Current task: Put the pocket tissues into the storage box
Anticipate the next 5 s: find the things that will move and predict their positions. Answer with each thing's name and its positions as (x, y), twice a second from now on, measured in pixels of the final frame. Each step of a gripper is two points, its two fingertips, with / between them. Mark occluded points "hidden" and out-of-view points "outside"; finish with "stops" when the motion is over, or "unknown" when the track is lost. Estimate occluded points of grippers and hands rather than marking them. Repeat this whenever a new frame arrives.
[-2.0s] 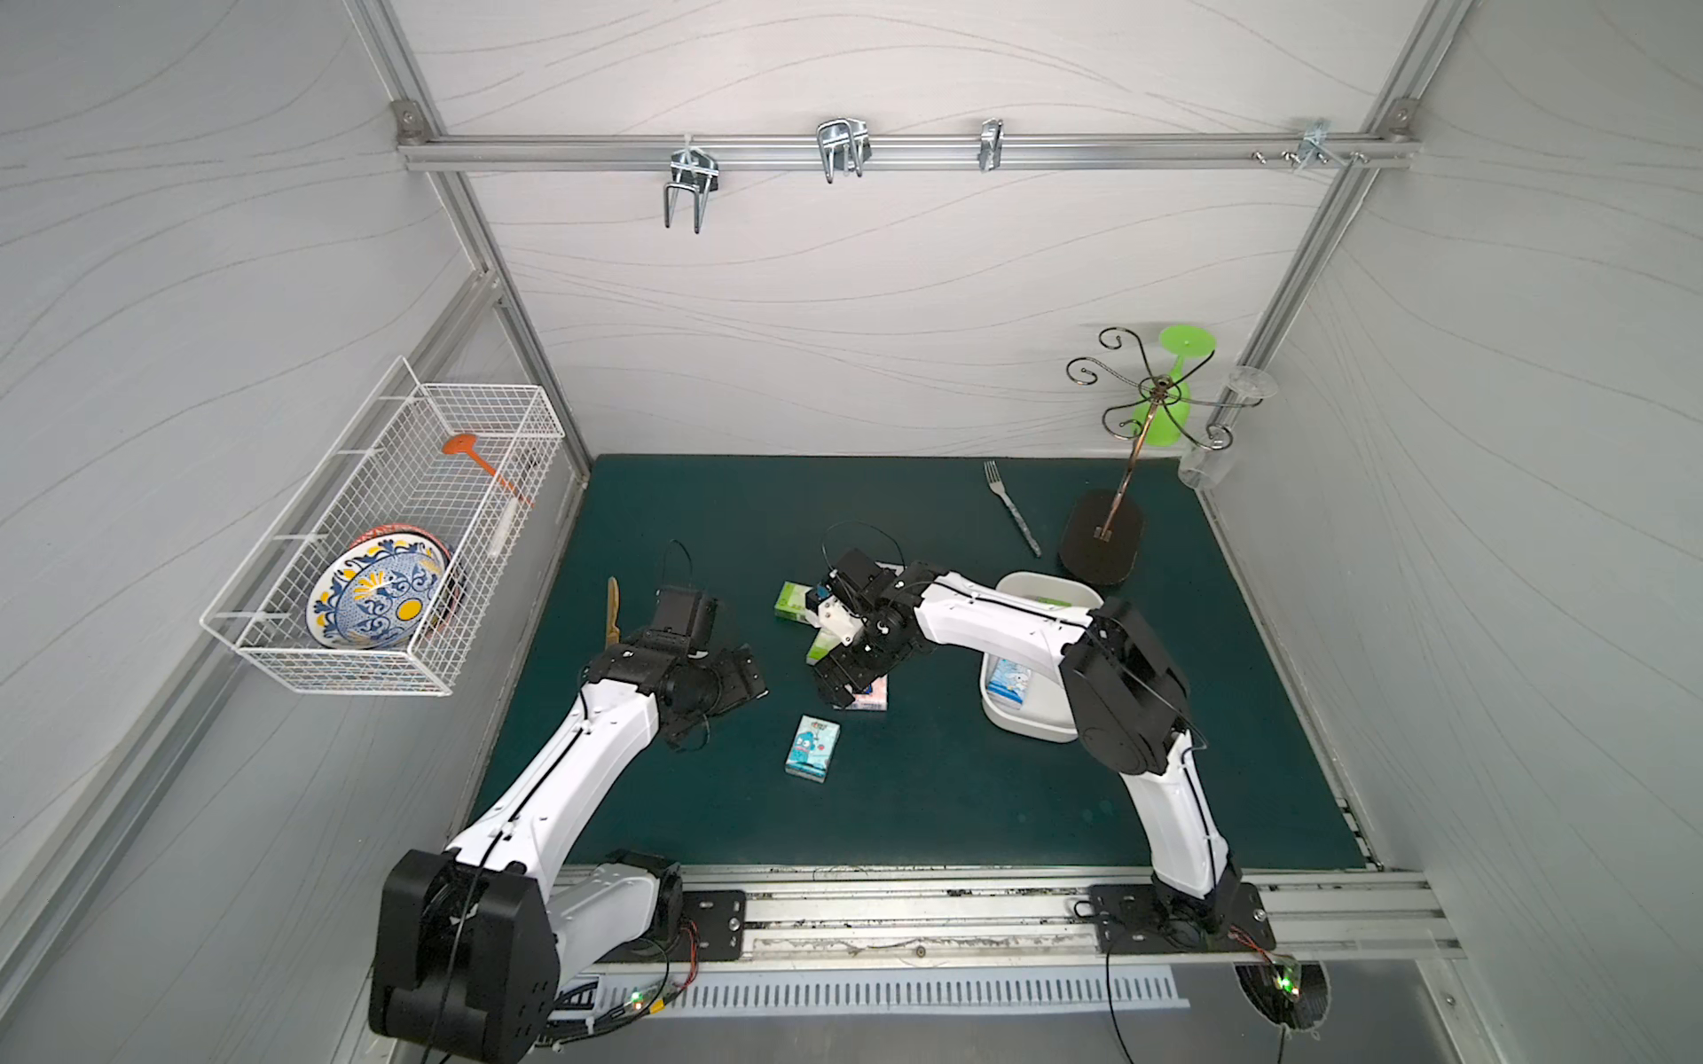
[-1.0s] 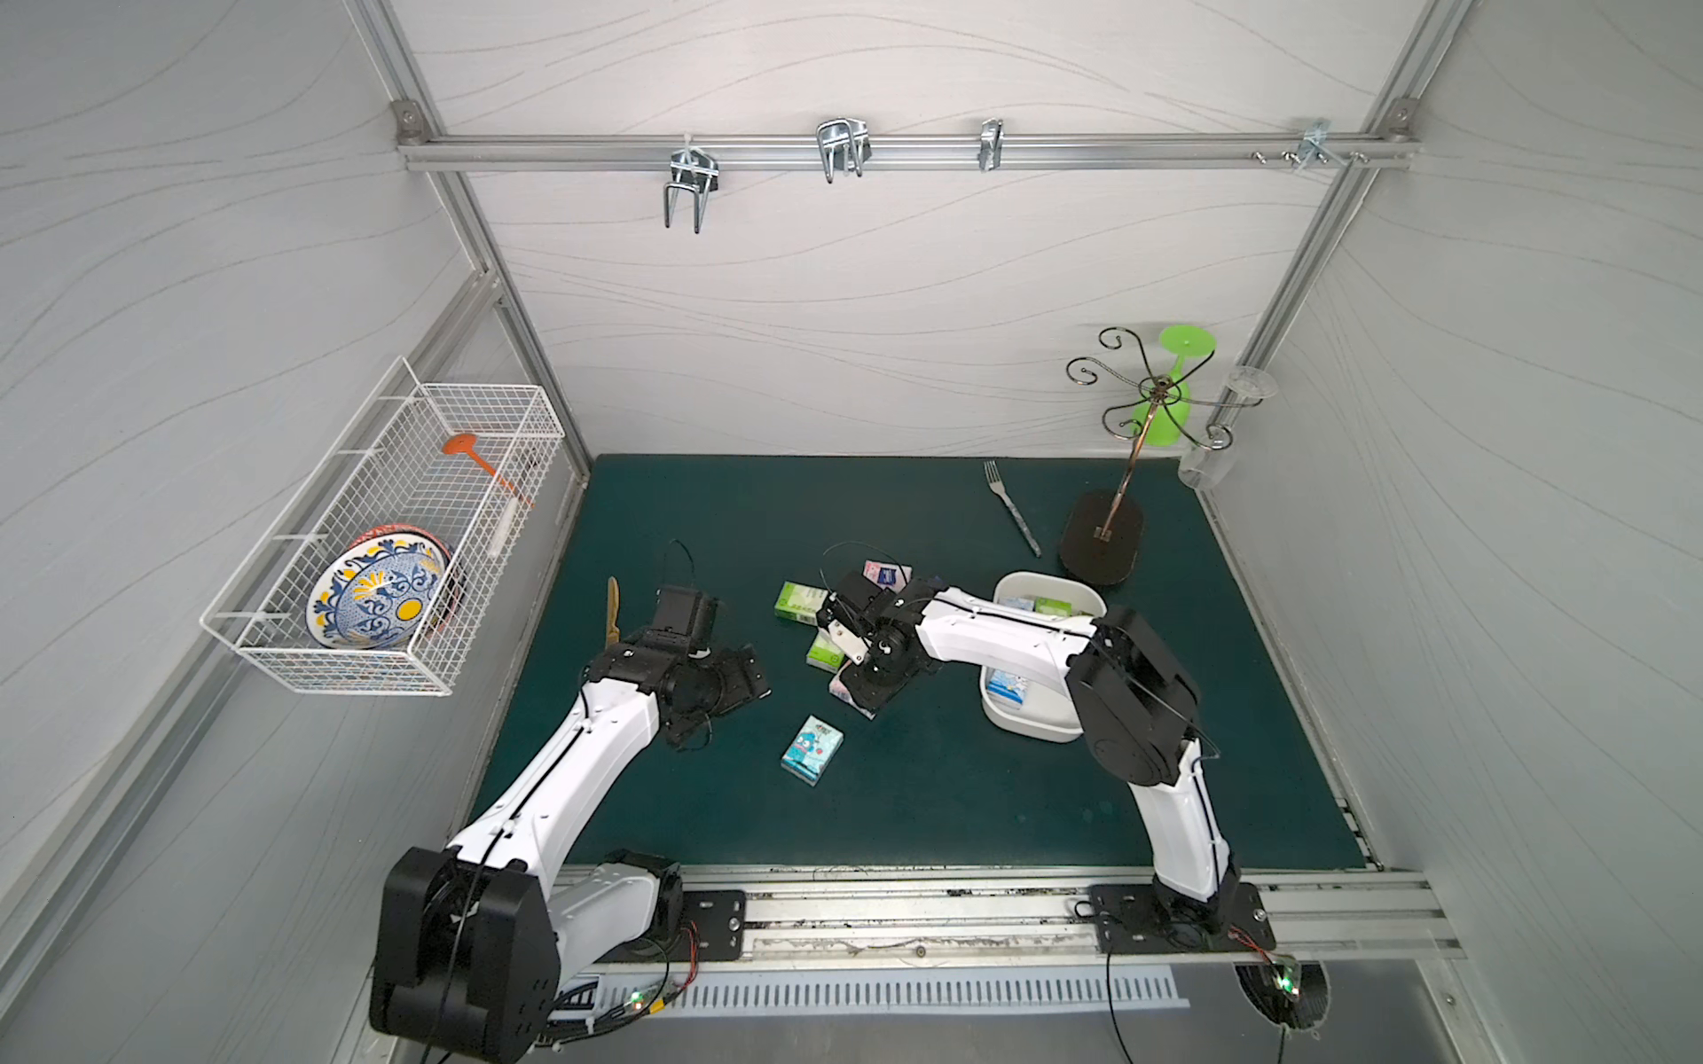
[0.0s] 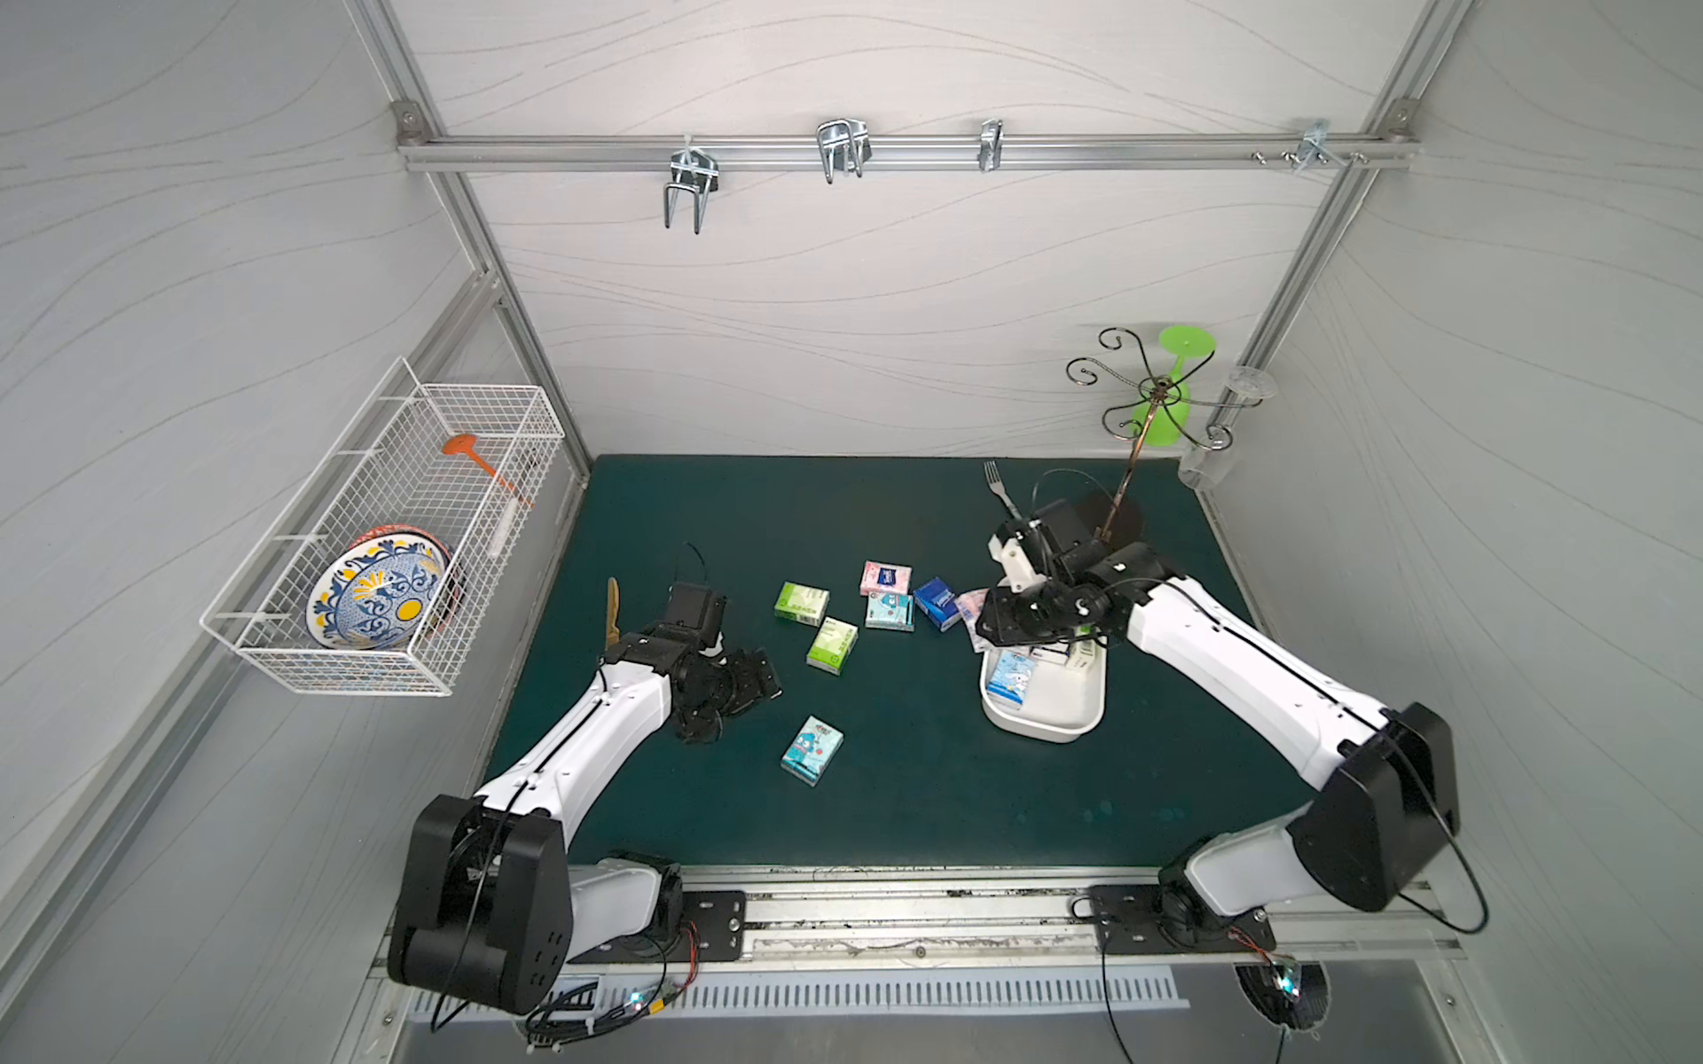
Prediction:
pink tissue pack: (979, 617) (1040, 680) (1024, 676) (1006, 675) stops
teal tissue pack: (812, 750) (812, 750) (812, 750) (812, 750) (812, 750) (811, 750) (808, 752) (861, 734) (951, 704) (1004, 690) (1032, 687)
left gripper: (780, 692)/(769, 665) (791, 695)/(783, 666) (801, 708)/(797, 675) (818, 725)/(808, 694) (843, 757)/(793, 739) (840, 771)/(785, 750) (833, 767)/(783, 750) (884, 745)/(835, 730) (973, 709)/(923, 697) (1027, 694)/(976, 684) (1057, 694)/(1007, 684)
right gripper: (982, 609)/(993, 638) (1027, 666)/(1061, 680) (1012, 669)/(1048, 686) (998, 654)/(1039, 671) (1022, 641)/(1054, 654) (1024, 642)/(1056, 655) (1036, 645)/(1068, 658) (1060, 646)/(1096, 663) (1094, 646)/(1134, 668) (1115, 644)/(1156, 672) (1128, 640)/(1167, 675)

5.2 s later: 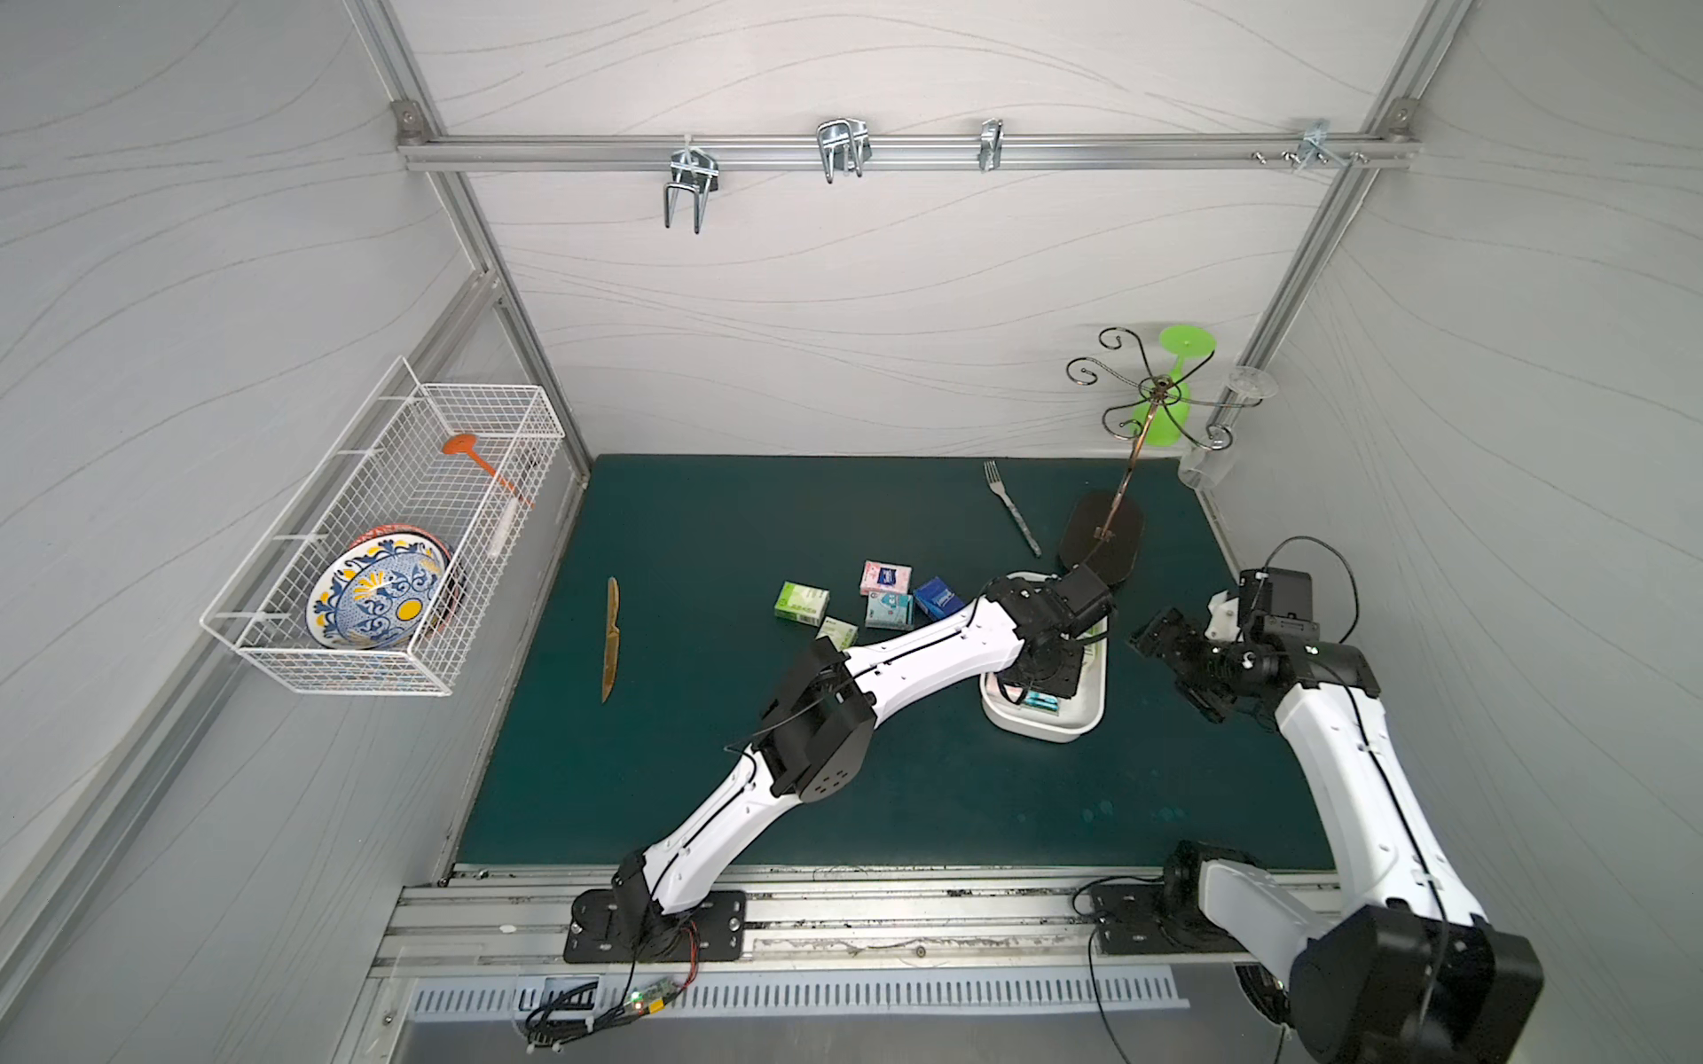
dark blue tissue pack: (939, 604) (939, 604) hidden (939, 604) (939, 604) (940, 604) (945, 603) (955, 589) (1009, 596) (1071, 662) (1060, 682)
left gripper: (1070, 694)/(1019, 684) (1074, 685)/(1016, 672) (1007, 662)/(973, 643) (888, 656)/(881, 627) (837, 663)/(832, 633) stops
right gripper: (1134, 638)/(1171, 676) (1118, 624)/(1154, 659) (1044, 602)/(1077, 626) (951, 590)/(985, 599) (915, 589)/(956, 590) (917, 598)/(961, 589) (924, 604)/(964, 591) (936, 592)/(976, 579) (989, 597)/(1030, 592) (1052, 658)/(1094, 662) (1045, 670)/(1088, 678)

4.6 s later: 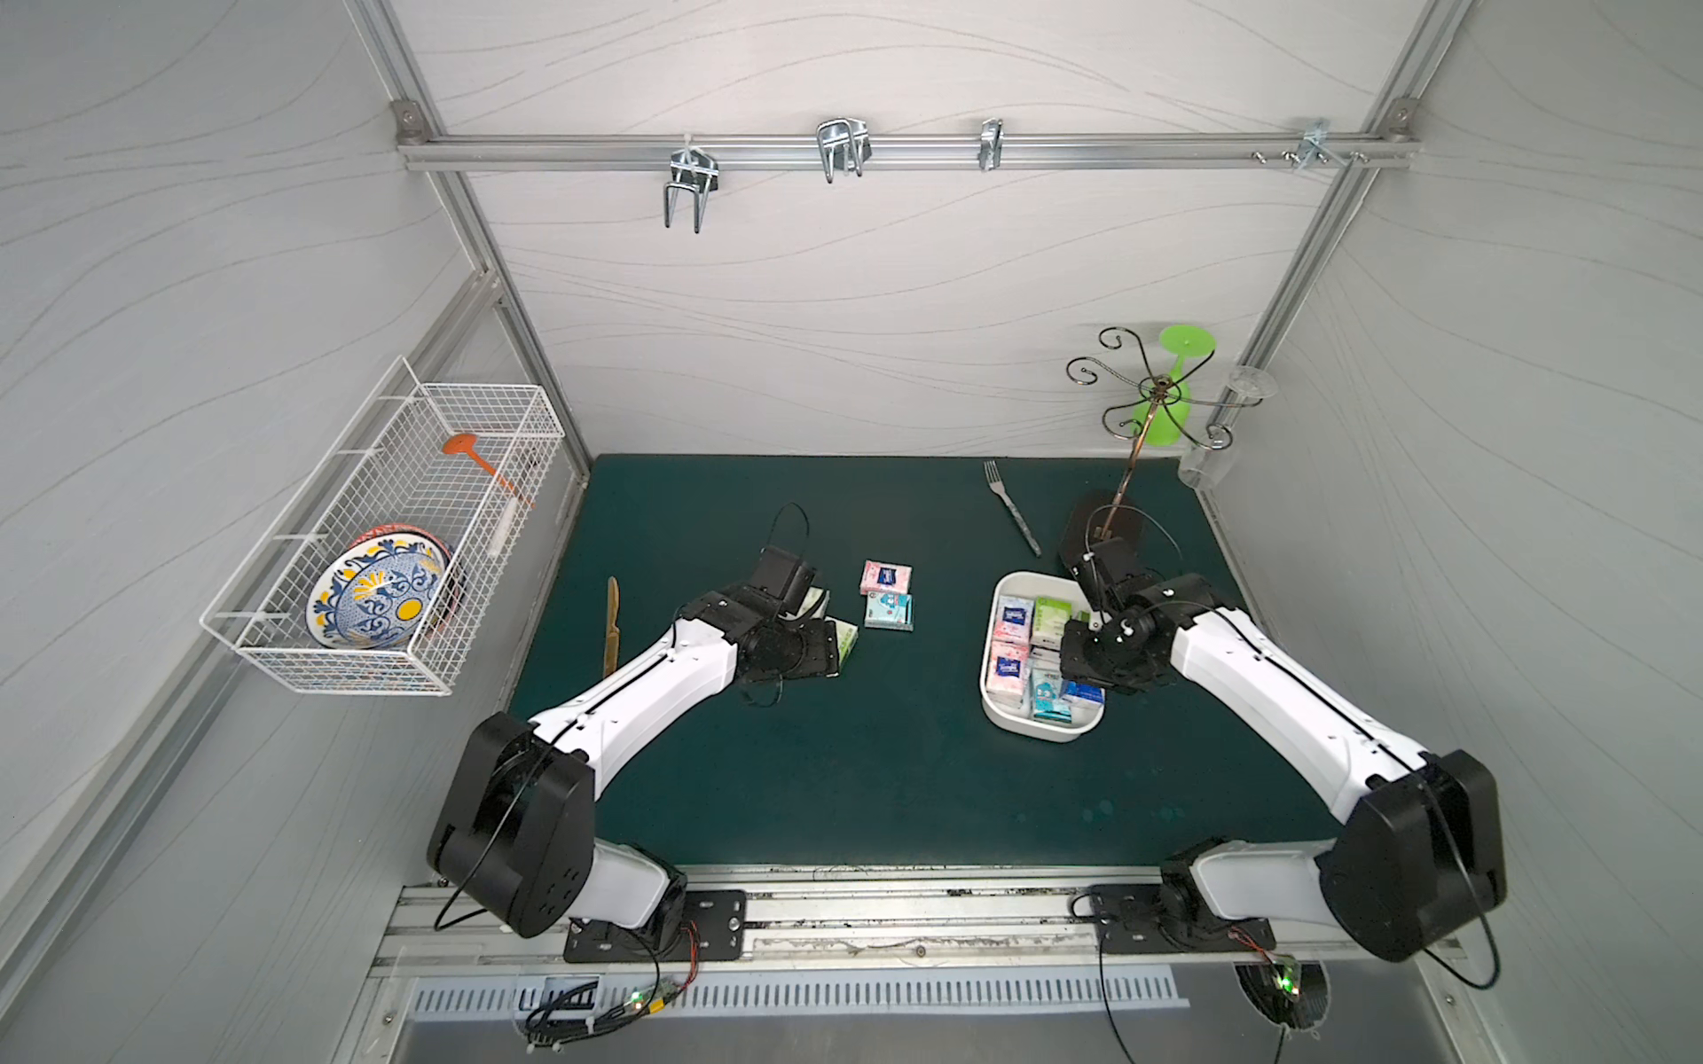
dark blue tissue pack: (1083, 676) (1054, 684) stops
teal and white tissue pack: (889, 612) (889, 612) (889, 612) (889, 612) (889, 612) (887, 614) (890, 646) (894, 655) (898, 657) (901, 655) (957, 622)
right gripper: (1064, 670)/(1107, 676) (1040, 670)/(1083, 678) (982, 646)/(1023, 653) (923, 622)/(963, 628) (855, 600)/(897, 601) (849, 600)/(894, 598) (858, 635)/(907, 626) (864, 649)/(912, 634) (870, 655)/(914, 635) (875, 655)/(917, 634) (937, 608)/(976, 605)

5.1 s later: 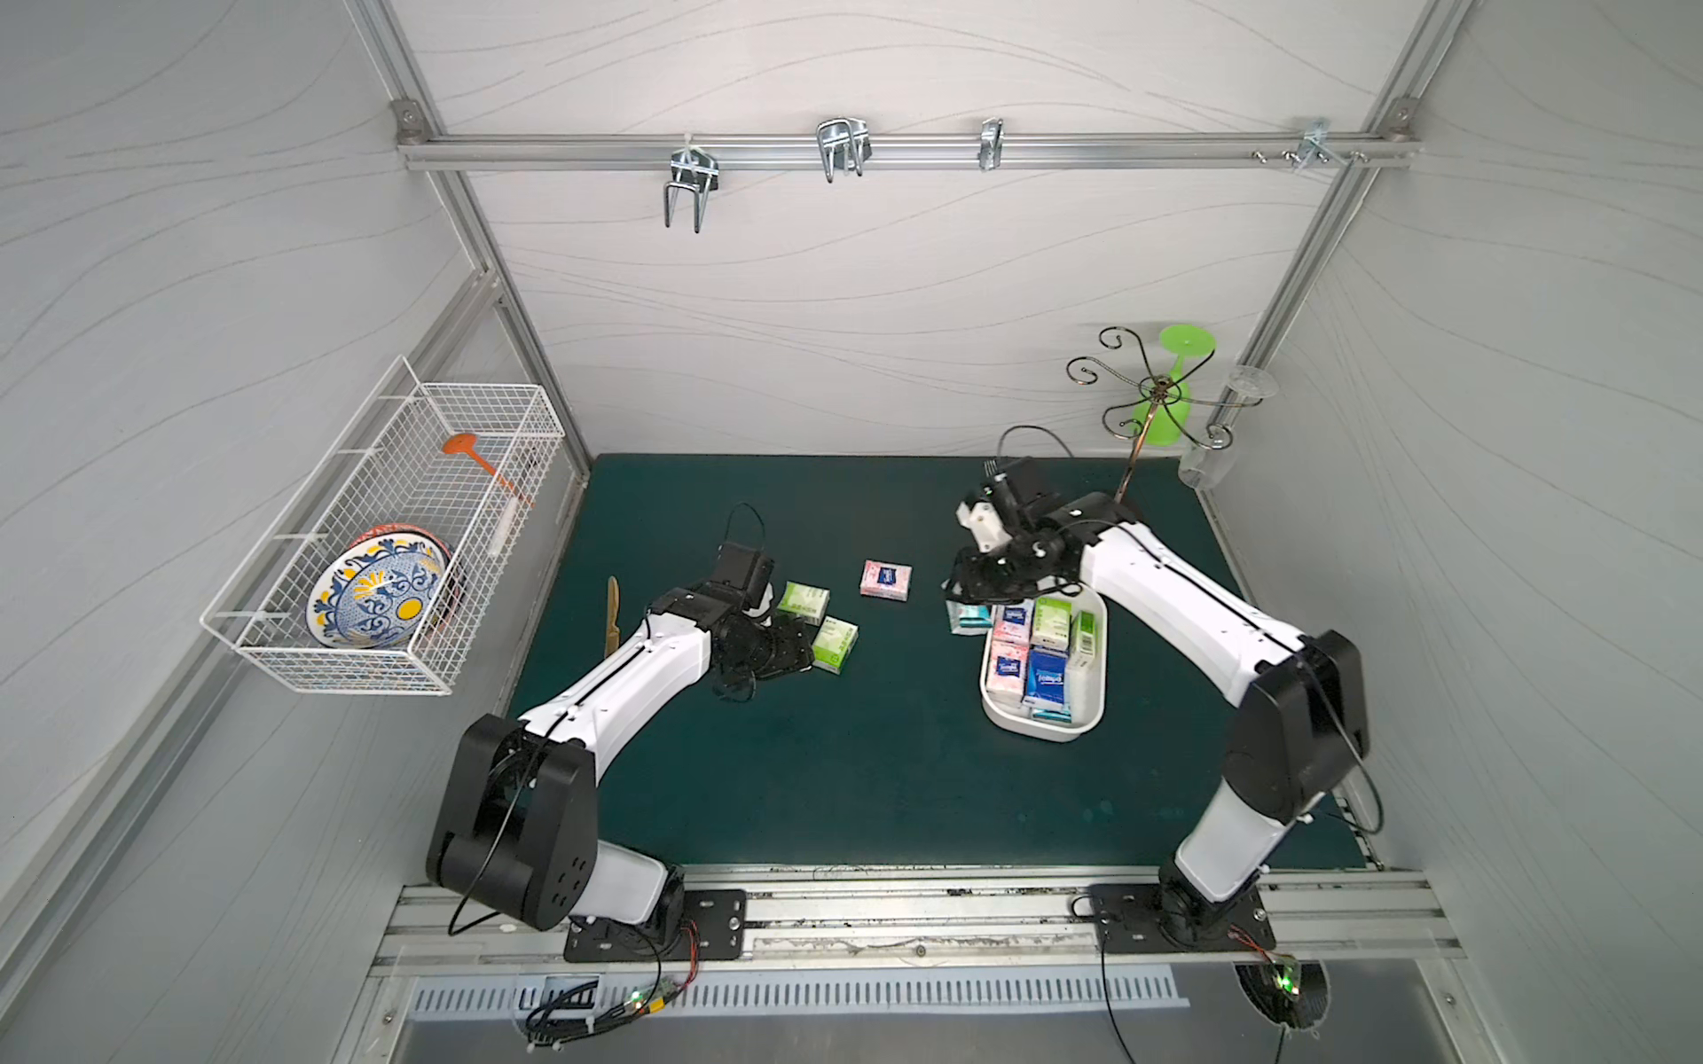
teal and white tissue pack: (971, 614) (1064, 649) (1070, 678) (1072, 665) (1072, 660) (1078, 677) stops
left gripper: (806, 668)/(809, 636) (814, 681)/(812, 646) (827, 686)/(825, 649) (822, 686)/(820, 646) (833, 657)/(830, 628) (827, 668)/(827, 633) (827, 672)/(827, 635) (829, 673)/(829, 636) (845, 673)/(813, 653) (858, 668)/(804, 658) (861, 659)/(808, 650)
right gripper: (953, 596)/(990, 598) (1054, 625)/(1086, 646) (1056, 654)/(1094, 670) (1051, 638)/(1096, 657) (1056, 625)/(1099, 641) (1037, 637)/(1085, 650) (1036, 642)/(1084, 657) (1037, 649)/(1086, 664) (1039, 636)/(1082, 650) stops

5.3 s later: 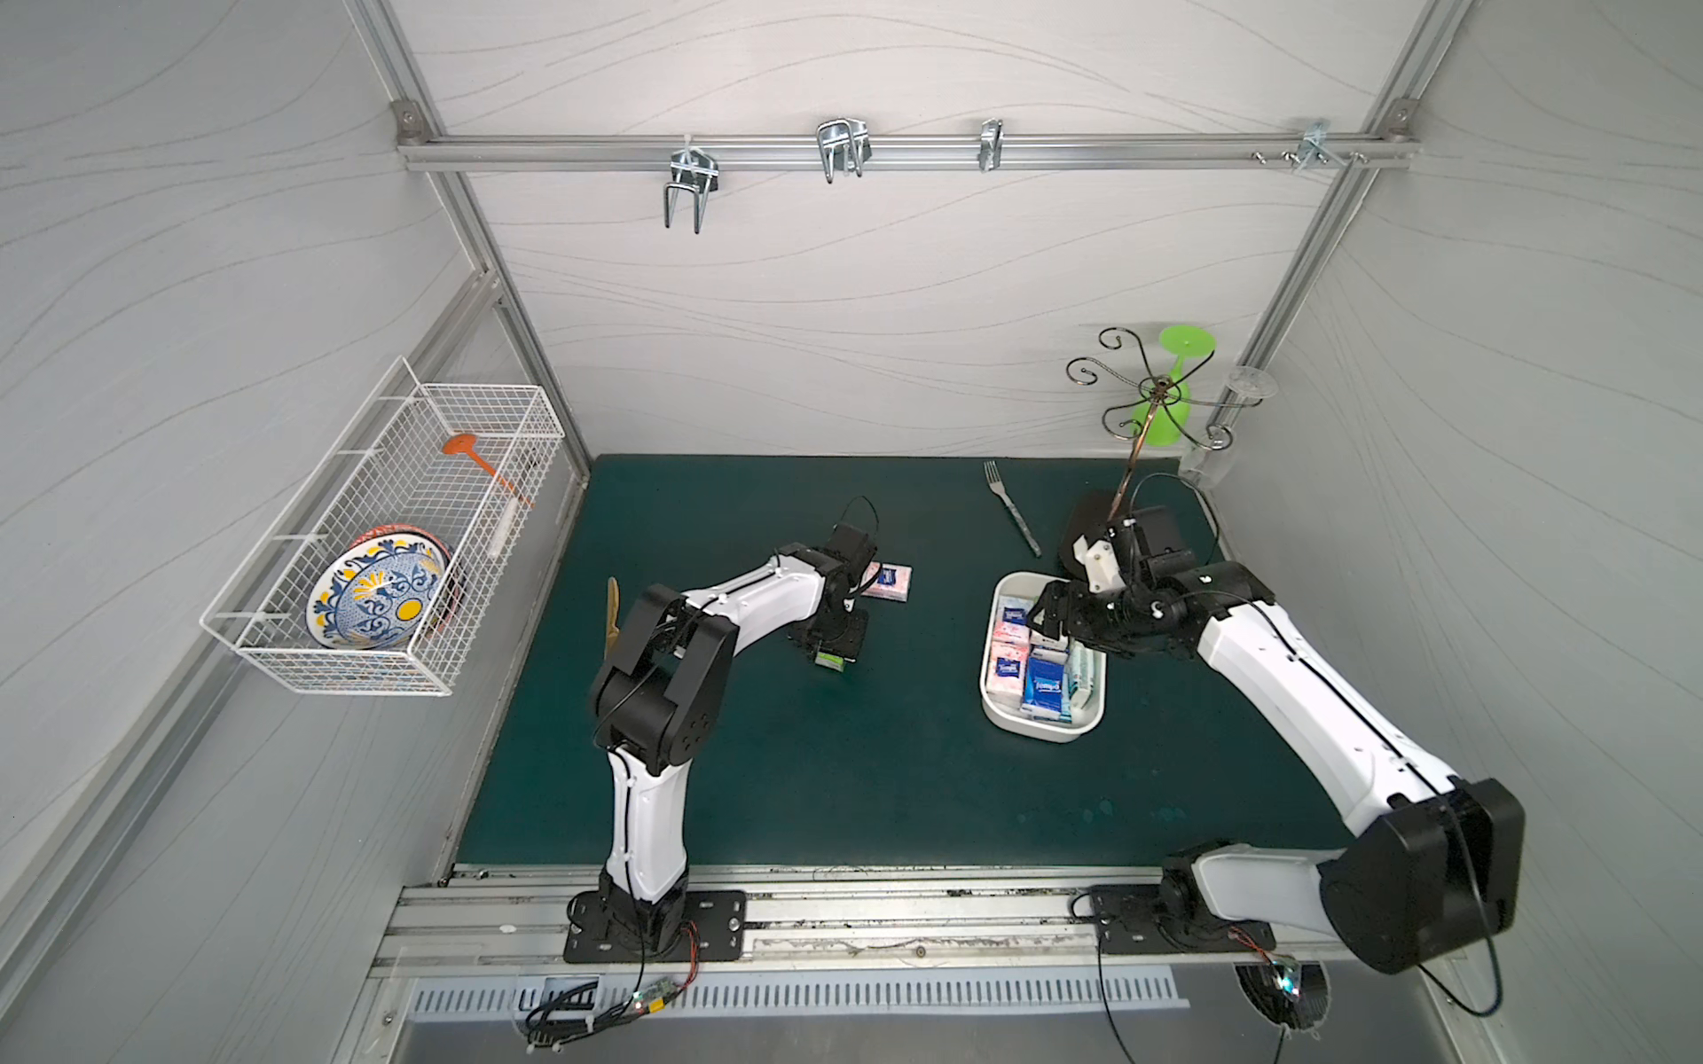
green tissue pack: (835, 644) (867, 661) hidden hidden hidden (971, 625) (1006, 681) (1009, 686) stops
left gripper: (860, 654)/(812, 646) (875, 681)/(874, 649) (882, 695)/(893, 657) (887, 705)/(902, 666) (891, 716)/(910, 676) (886, 708)/(902, 662) (870, 700)/(884, 652) (866, 698)/(879, 650) stops
right gripper: (1032, 622)/(1072, 638) (953, 631)/(988, 645) (924, 638)/(956, 652) (909, 645)/(937, 658) (894, 652)/(918, 665) (987, 612)/(1006, 620) (1014, 662)/(1035, 678) (1010, 671)/(1034, 689) (1006, 679)/(1033, 699) (1003, 684)/(1034, 705) (1016, 683)/(1046, 696)

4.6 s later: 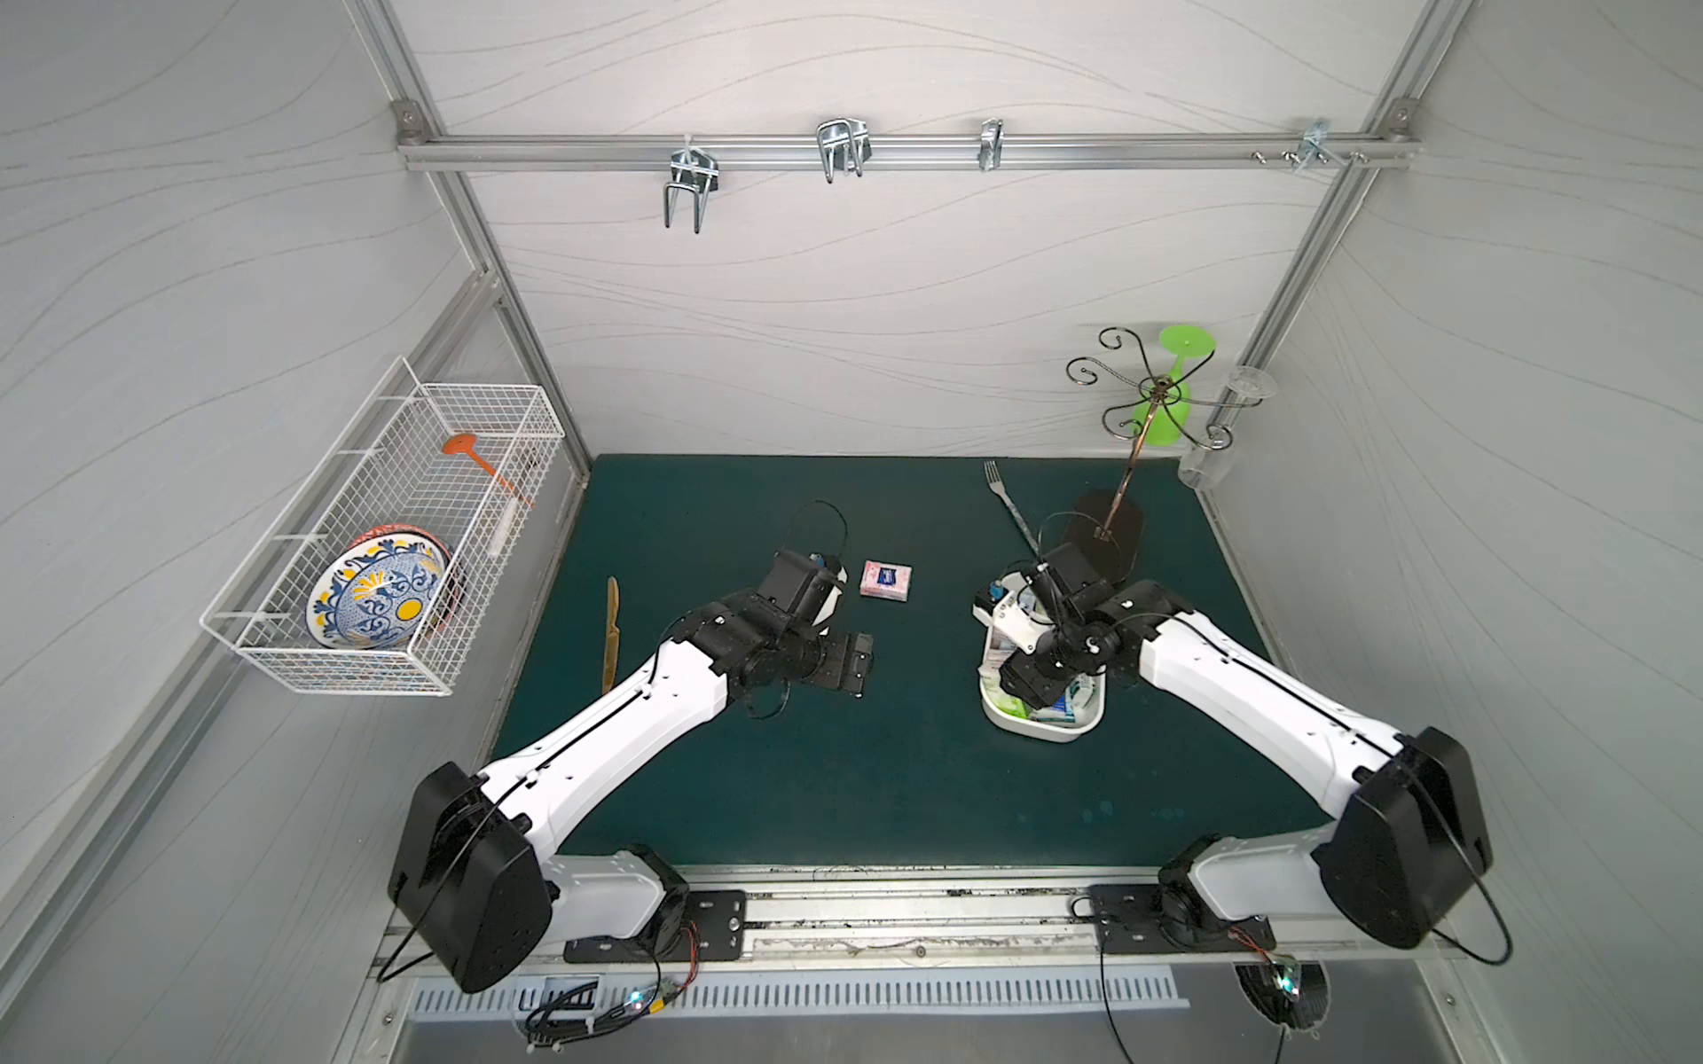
left gripper: (860, 694)/(870, 646) (857, 694)/(868, 646) (854, 689)/(865, 641) (851, 689)/(861, 641) (848, 689)/(858, 641) (847, 690)/(858, 642) (849, 692)/(860, 644) (854, 684)/(865, 636) (863, 659)/(876, 615) (875, 589)/(900, 560) (863, 588)/(904, 550)
right gripper: (1003, 681)/(1035, 702) (1019, 684)/(1048, 694) (1032, 697)/(1062, 716) (1026, 681)/(1056, 700) (1019, 666)/(1051, 685) (1014, 677)/(1047, 694) (1010, 698)/(1046, 714) (1006, 664)/(1042, 685) (1018, 628)/(1053, 655) (1077, 619)/(1114, 648) (1073, 629)/(1110, 655)

